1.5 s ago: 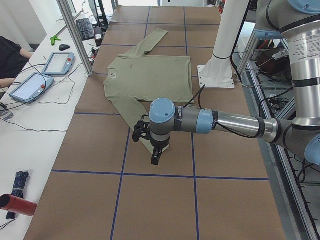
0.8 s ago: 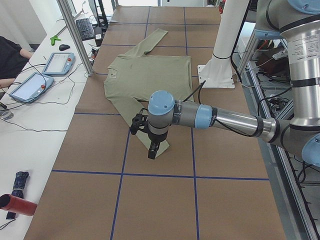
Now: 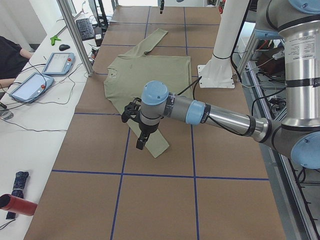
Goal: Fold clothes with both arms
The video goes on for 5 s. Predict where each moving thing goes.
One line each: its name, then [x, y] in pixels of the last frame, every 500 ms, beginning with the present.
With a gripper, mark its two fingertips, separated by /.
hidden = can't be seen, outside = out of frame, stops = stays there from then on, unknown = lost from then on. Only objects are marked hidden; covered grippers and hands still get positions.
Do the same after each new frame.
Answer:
robot's right gripper: [161, 14]/[161, 11] [160, 24]/[160, 21] [157, 28]/[158, 25] [158, 30]/[159, 27] [159, 30]/[159, 28] [159, 30]/[160, 28] [159, 30]/[159, 29] [158, 28]/[158, 28] [156, 21]/[156, 21] [148, 17]/[148, 17] [140, 24]/[140, 23]

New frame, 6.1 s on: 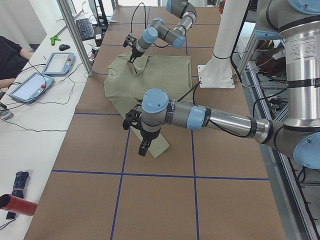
robot's left gripper: [144, 153]/[151, 137] [143, 153]/[151, 137] [143, 153]/[151, 137] [141, 151]/[149, 135] [127, 140]/[137, 126] [136, 146]/[144, 130] [147, 154]/[152, 139] [155, 158]/[158, 144] [162, 151]/[163, 138] [163, 150]/[164, 138] [164, 150]/[165, 139]
robot's right gripper: [129, 62]/[130, 61] [128, 64]/[128, 64] [126, 70]/[127, 68] [120, 70]/[124, 64] [121, 59]/[125, 52] [127, 36]/[128, 29] [141, 18]/[139, 13] [146, 15]/[144, 9] stops

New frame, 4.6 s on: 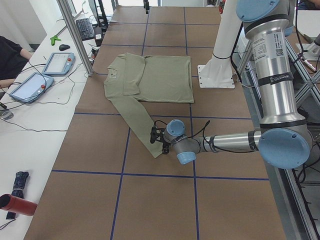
olive green long-sleeve shirt: [146, 88] [146, 88] [146, 88] [146, 87] [146, 85] [146, 83] [146, 82] [147, 81] stops
robot's left gripper: [163, 150]/[164, 138] [165, 150]/[166, 139] [165, 149]/[166, 142] [165, 141]/[165, 141] [163, 134]/[163, 134] [150, 110]/[150, 109] [134, 81]/[134, 80] [127, 60]/[127, 60] [135, 55]/[135, 54] [142, 54]/[142, 54] [145, 54]/[147, 49]

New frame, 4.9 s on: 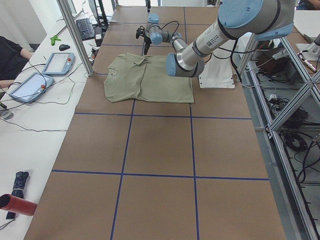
robot's left gripper: [145, 55]/[147, 50] [140, 57]/[144, 50] [128, 71]/[133, 63] [118, 83]/[127, 75] [117, 89]/[126, 80] [117, 89]/[126, 81] [117, 89]/[126, 81] [117, 89]/[126, 81] [117, 89]/[126, 81] stops
robot's right gripper: [149, 12]/[147, 7] [148, 15]/[146, 10] [143, 30]/[142, 24] [135, 47]/[135, 40] [135, 61]/[134, 52] [138, 66]/[137, 58] [138, 67]/[136, 61] [138, 68]/[136, 62] [139, 65]/[138, 62] [139, 62]/[139, 62] [137, 56]/[137, 56]

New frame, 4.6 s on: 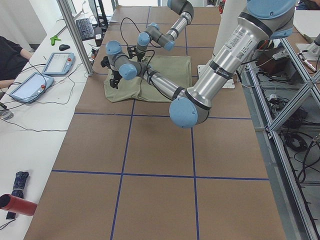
robot's left gripper: [117, 88]/[126, 79] [118, 87]/[127, 78] [118, 85]/[127, 77] [120, 84]/[129, 75] [142, 83]/[147, 72] [164, 89]/[166, 78] [183, 102]/[183, 91] [191, 106]/[190, 96] [191, 104]/[190, 96] [191, 103]/[190, 96] [190, 100]/[190, 99]
robot's right gripper: [139, 62]/[139, 61] [137, 55]/[137, 55] [137, 53]/[137, 53] [139, 59]/[137, 52] [153, 56]/[153, 50] [173, 52]/[174, 48] [180, 50]/[181, 46] stops

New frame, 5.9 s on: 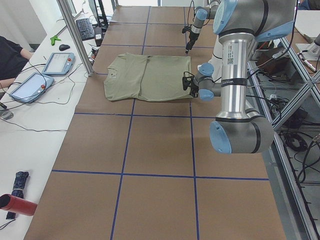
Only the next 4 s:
olive green long-sleeve shirt: [148, 77] [148, 77] [148, 77] [148, 77] [148, 77] [152, 74] [155, 72] [152, 73] [149, 74]
robot's left gripper: [191, 94]/[191, 94] [191, 94]/[190, 93] [191, 94]/[191, 93] [191, 94]/[191, 93] [191, 94]/[191, 93] [191, 92]/[191, 91] [201, 74]/[201, 74] [192, 65]/[192, 65] [156, 71]/[156, 70]
robot's right gripper: [186, 53]/[190, 50] [190, 55]/[193, 53] [189, 57]/[192, 54] [188, 58]/[191, 56] [188, 59]/[190, 57] [189, 54]/[190, 54] [196, 39]/[197, 39] [189, 33]/[189, 33] [167, 38]/[167, 37]

